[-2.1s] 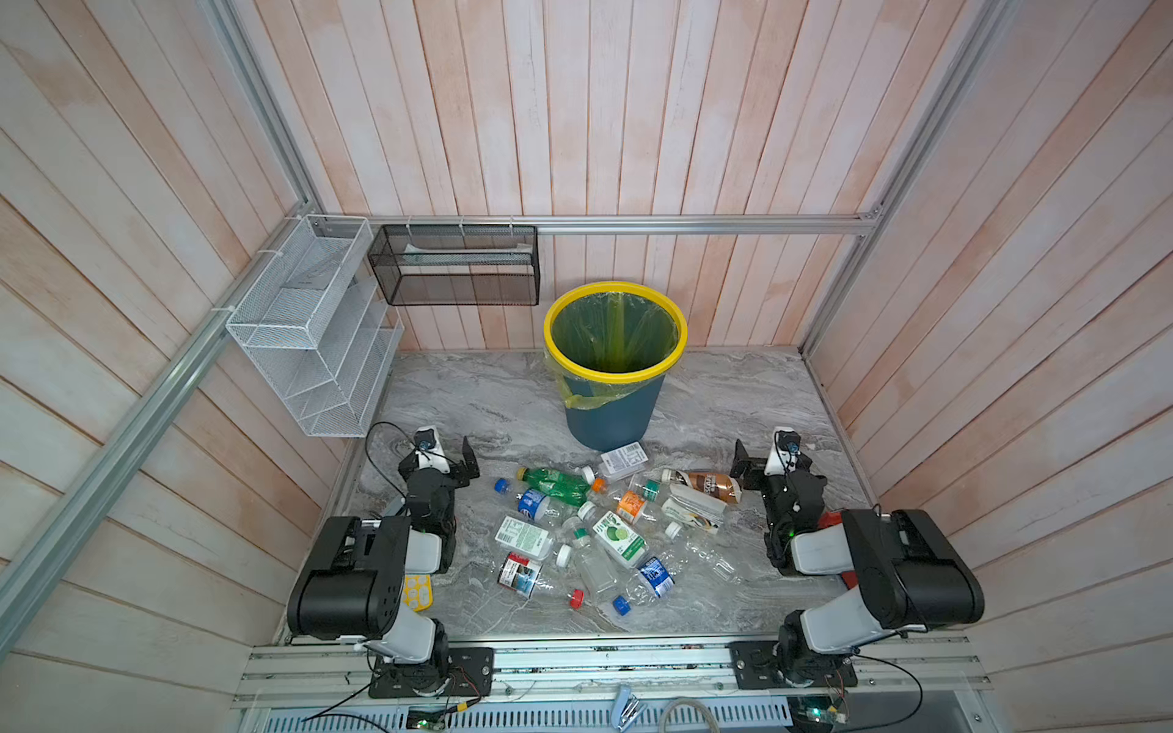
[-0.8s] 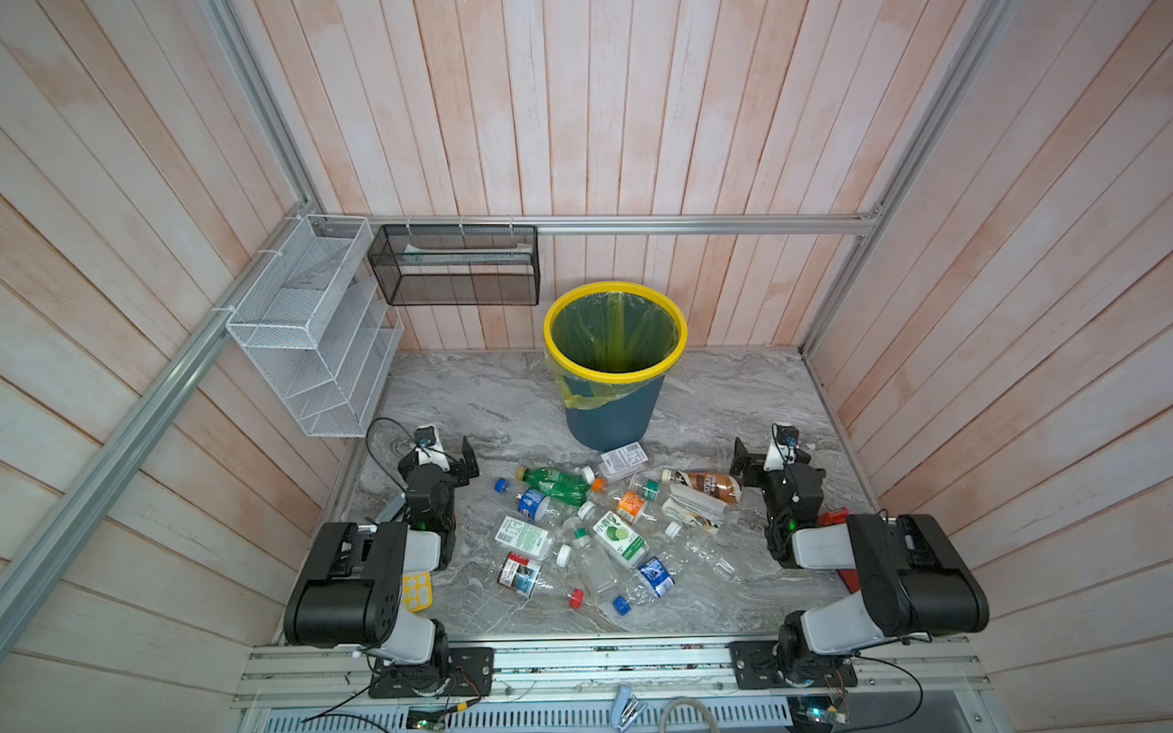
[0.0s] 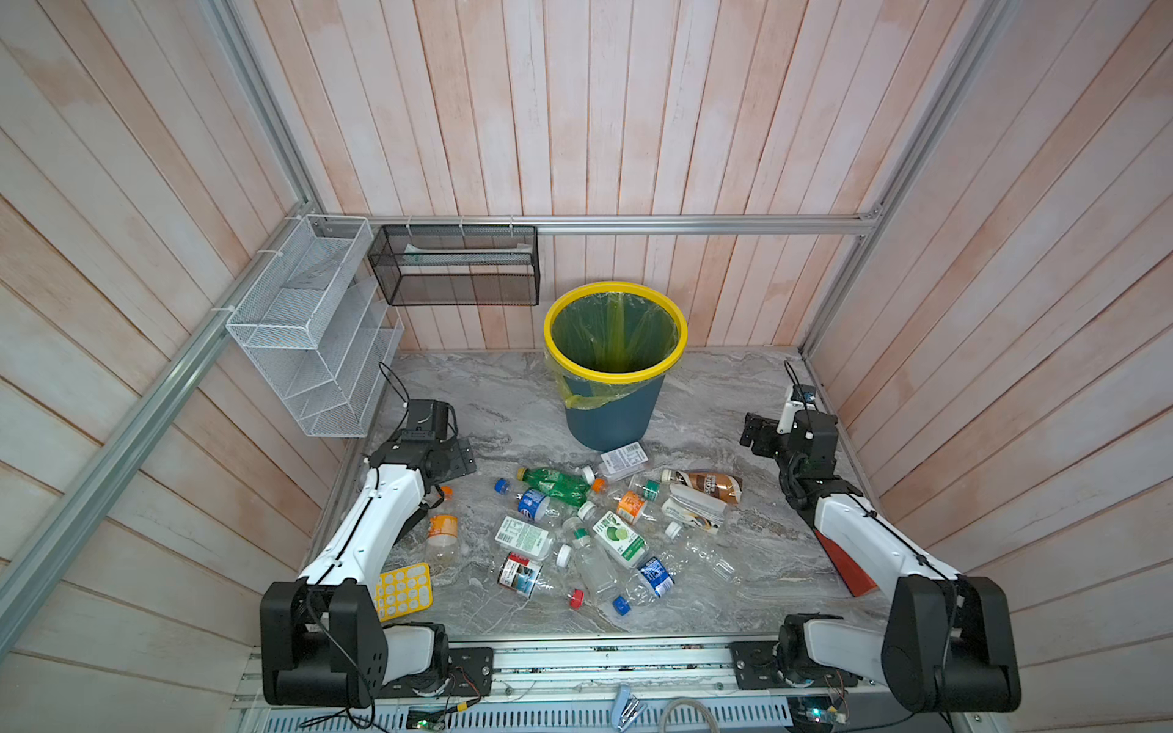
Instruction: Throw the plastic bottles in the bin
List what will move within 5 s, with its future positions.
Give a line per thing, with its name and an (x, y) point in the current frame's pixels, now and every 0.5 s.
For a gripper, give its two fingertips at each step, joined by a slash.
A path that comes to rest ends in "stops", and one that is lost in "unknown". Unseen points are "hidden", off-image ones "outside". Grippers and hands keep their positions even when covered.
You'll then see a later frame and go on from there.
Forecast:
orange-cap bottle: (442, 526) (446, 530) (452, 530) (456, 506) (490, 330) hidden hidden hidden hidden hidden hidden
left gripper: (458, 442)/(475, 467) (454, 485)/(483, 492) (437, 531)/(485, 509) (442, 519)/(484, 491) (479, 337)/(515, 328) (556, 284)/(582, 279) (579, 314)/(599, 311) (557, 361)/(576, 356) (523, 419)/(542, 412) (489, 460)/(509, 457) (467, 464)/(487, 490)
right gripper: (744, 414)/(764, 420) (747, 409)/(767, 415) (749, 407)/(769, 414) (757, 407)/(777, 416) (766, 408)/(787, 418) (766, 409)/(787, 420) (759, 417)/(779, 426) (737, 435)/(757, 443) (673, 478)/(692, 494) (566, 544)/(588, 577) (525, 590)/(546, 615)

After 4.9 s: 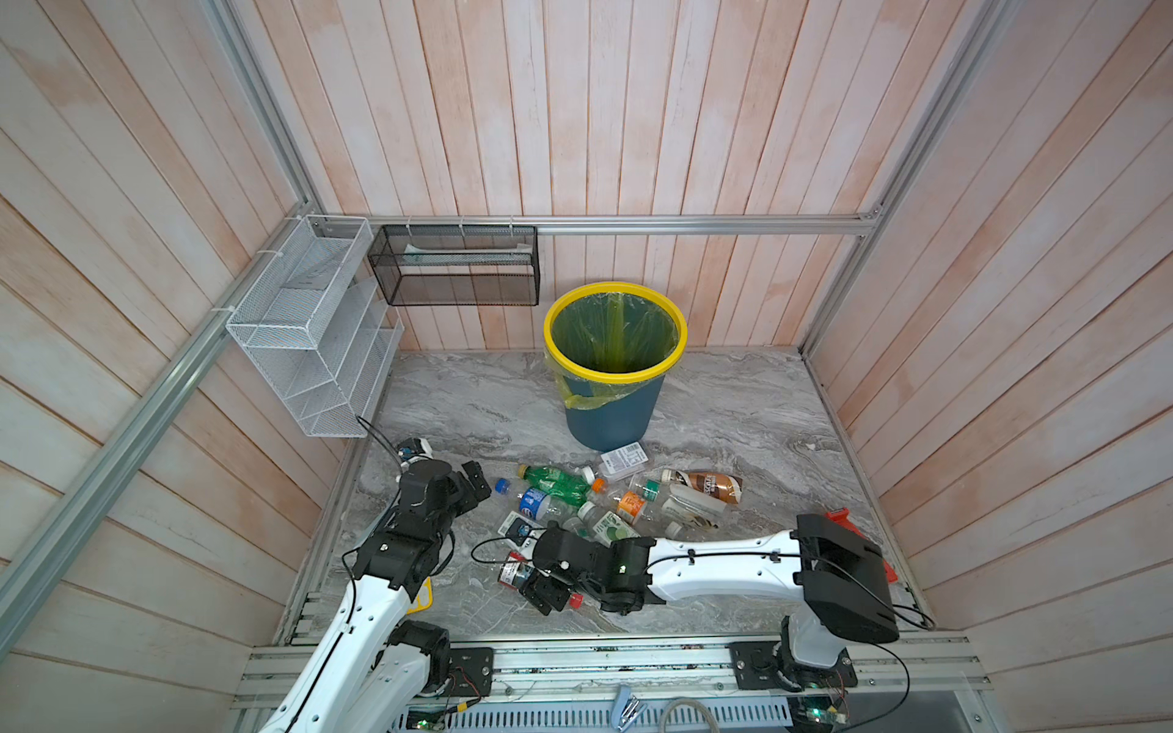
red-cap bottle: (533, 581) (531, 586) (524, 594) (522, 597) (535, 584) (585, 469) (630, 301) (610, 338) (608, 357) stops
left gripper: (467, 462)/(487, 487) (466, 469)/(486, 497) (466, 469)/(484, 498) (466, 471)/(484, 498) (460, 465)/(481, 493) (466, 451)/(487, 475) (504, 451)/(521, 452) (513, 449)/(531, 444) (560, 479)/(577, 477) (604, 521)/(622, 520) (624, 555)/(647, 547)
right gripper: (526, 586)/(546, 612) (522, 601)/(544, 623) (520, 603)/(543, 623) (515, 612)/(543, 632) (522, 589)/(554, 612) (569, 478)/(600, 469) (611, 312)/(642, 323) (650, 280)/(676, 299) (692, 358)/(712, 372) (717, 415)/(735, 425) (722, 427)/(740, 438)

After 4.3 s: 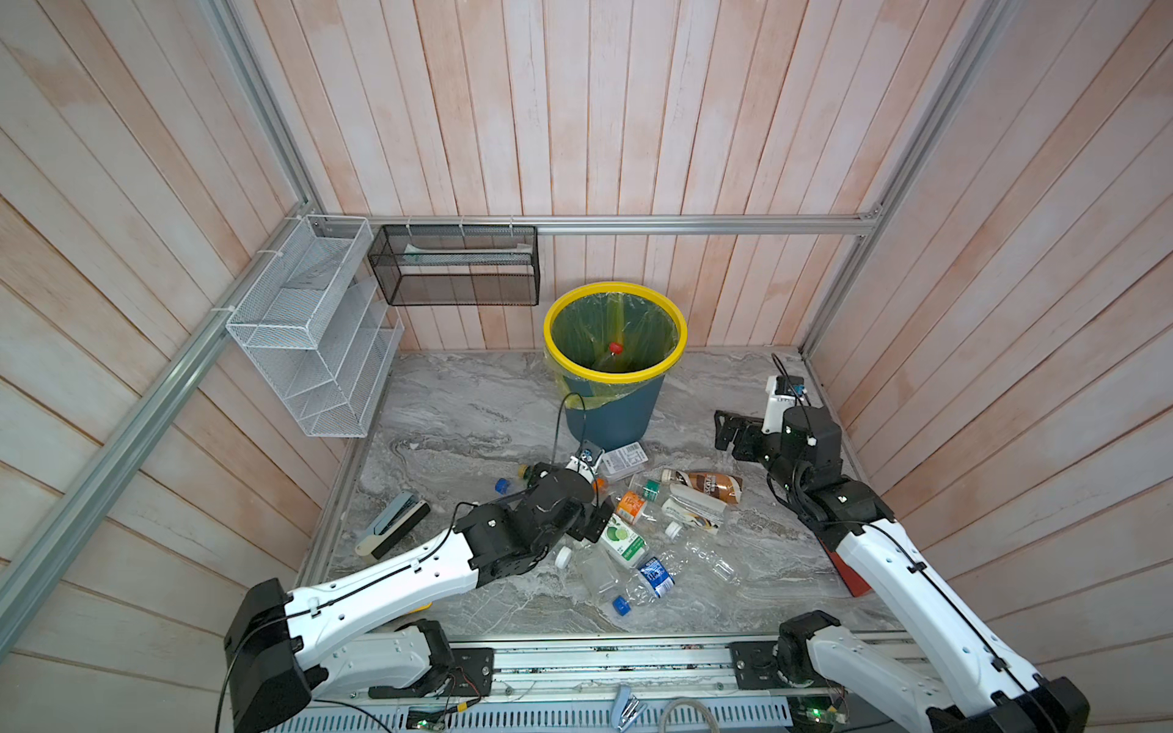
wide blue-label bottle: (651, 581) (651, 581) (651, 581) (651, 581) (651, 581) (651, 581) (652, 576) (642, 502) (595, 362) hidden hidden
left gripper: (596, 508)/(612, 509) (616, 541)/(637, 536) (636, 575)/(662, 563) (656, 608)/(687, 590) (655, 610)/(686, 595) (653, 609)/(683, 595) (655, 606)/(684, 589) (632, 519)/(661, 519) (581, 388)/(619, 380) (599, 338)/(627, 330) (581, 347)/(605, 338)
right gripper: (715, 410)/(733, 420) (720, 422)/(738, 432) (726, 434)/(743, 445) (731, 445)/(748, 458) (733, 447)/(749, 460) (734, 447)/(751, 460) (734, 447)/(750, 460) (737, 444)/(755, 457) (740, 443)/(758, 456) (734, 448)/(752, 459) (716, 461)/(735, 471)

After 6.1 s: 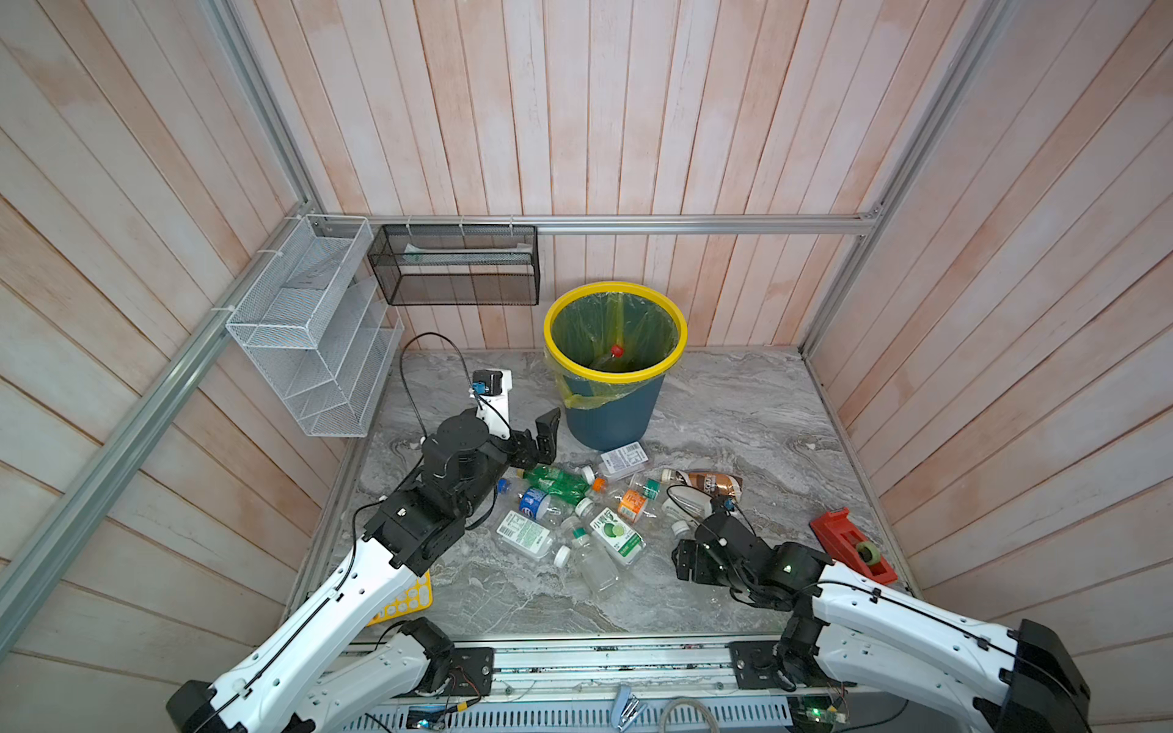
clear unlabelled white-cap bottle: (702, 559) (697, 557) (704, 471) (748, 315) (598, 361) hidden hidden hidden hidden hidden hidden
left gripper: (539, 418)/(559, 409) (535, 423)/(555, 414) (515, 434)/(531, 427) (504, 454)/(520, 449) (501, 461)/(518, 462) (500, 478)/(518, 497) (520, 517)/(533, 542) (534, 520)/(531, 548) (542, 523)/(527, 552) (536, 529)/(513, 555) (533, 533)/(505, 557)
right gripper: (676, 555)/(693, 577) (667, 566)/(689, 586) (678, 475)/(718, 487) (718, 317)/(764, 330) (627, 314)/(649, 326) (688, 307)/(712, 323) (704, 376)/(724, 387) (723, 403)/(742, 414) (736, 420)/(754, 431) stops

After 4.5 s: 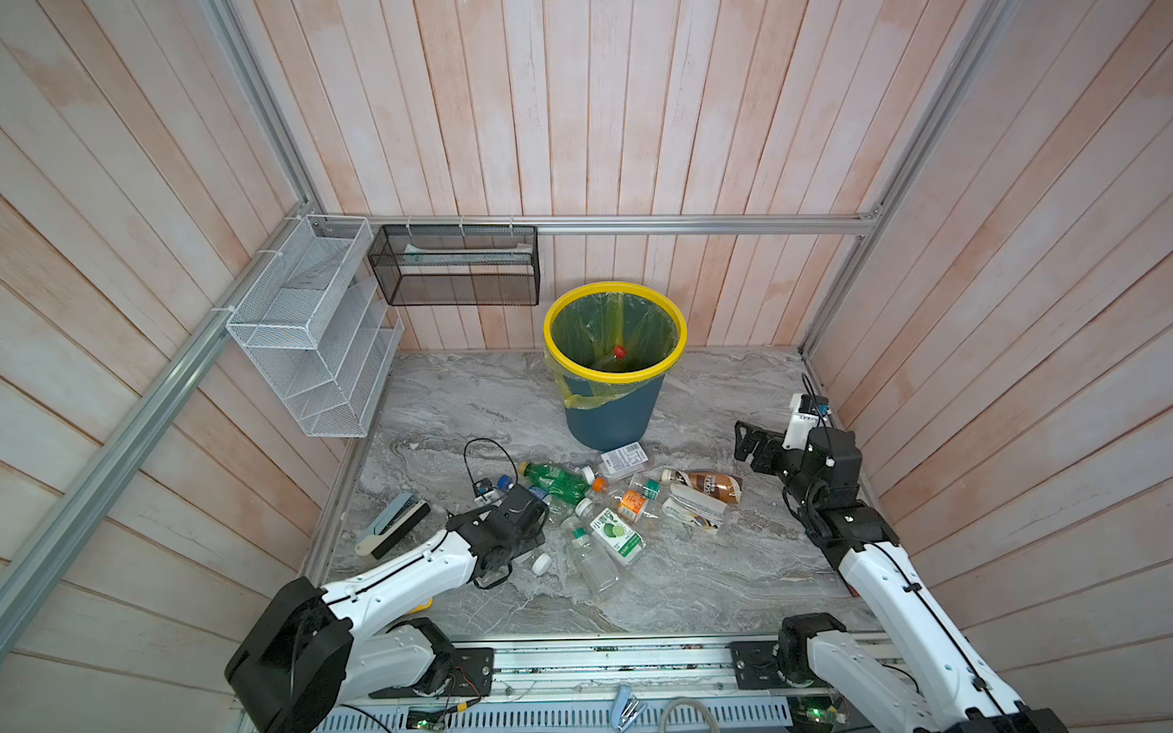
square white-label bottle: (520, 542) (519, 542) (516, 547) (513, 552) (528, 522) (565, 456) (602, 389) hidden hidden hidden hidden
left gripper: (535, 530)/(511, 555) (533, 533)/(504, 557) (536, 541)/(504, 560) (531, 542)/(499, 563) (544, 512)/(519, 527) (570, 438)/(563, 446) (596, 364)/(607, 366) (590, 326)/(610, 320) (568, 392)/(587, 386) (531, 422)/(548, 416) (499, 430)/(517, 424)
right gripper: (737, 421)/(755, 432) (735, 421)/(753, 432) (735, 423)/(753, 434) (733, 427)/(751, 438) (737, 428)/(755, 440) (741, 431)/(760, 443) (746, 435)/(764, 447) (745, 439)/(764, 452) (732, 447)/(751, 458) (677, 475)/(698, 485) (602, 538)/(622, 563)

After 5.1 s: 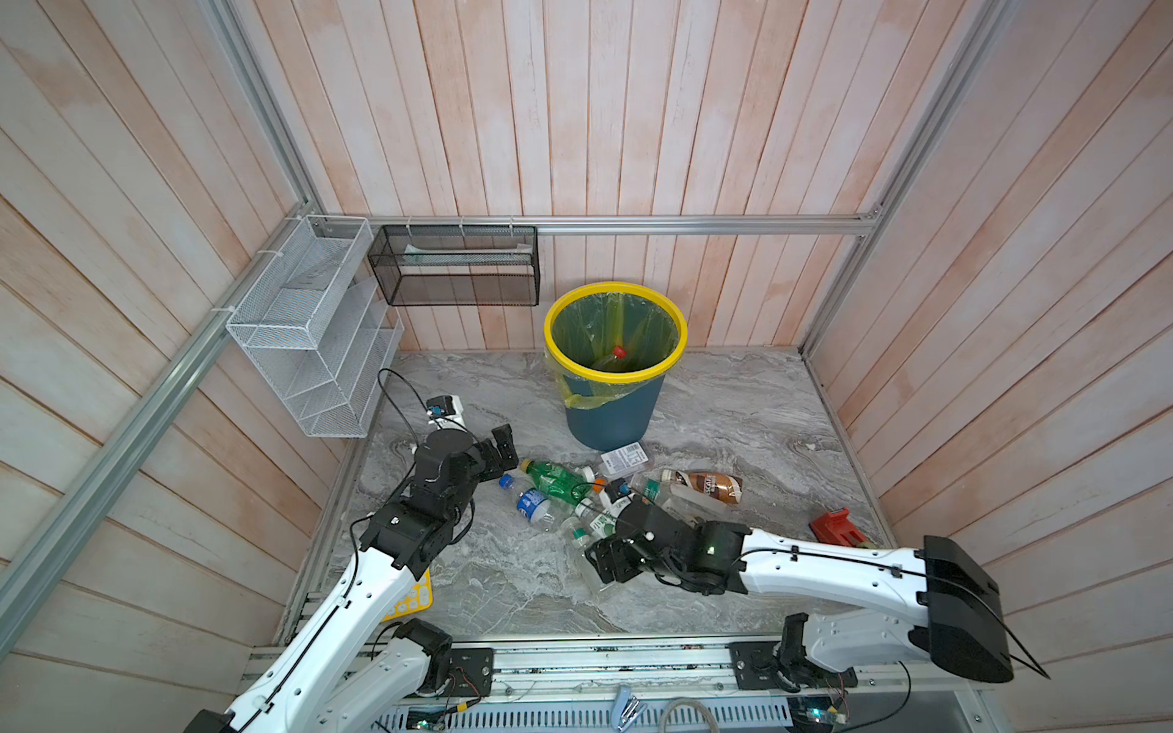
clear bottle with green neck band: (594, 564) (594, 564) (588, 561) (614, 497) (716, 356) (668, 293) (614, 328) (585, 346) stops
slim blue-cap bottle: (537, 504) (535, 504) (528, 506) (526, 506) (526, 506) (526, 506) (526, 506) (526, 506) hidden hidden (508, 486)
left gripper: (493, 431)/(511, 425) (489, 436)/(508, 431) (484, 440)/(502, 434) (487, 457)/(505, 456) (495, 469)/(513, 482) (503, 477)/(520, 497) (512, 486)/(528, 512) (522, 492)/(536, 521) (531, 495)/(542, 523) (526, 497)/(532, 525) (517, 486)/(517, 517)
right gripper: (586, 552)/(607, 581) (574, 577)/(592, 608) (570, 575)/(590, 605) (604, 523)/(634, 527) (694, 378)/(736, 393) (673, 308)/(705, 322) (675, 320)/(701, 333) (691, 355)/(712, 367) (717, 409)/(735, 418) (719, 428)/(738, 436) (722, 443)/(740, 451)

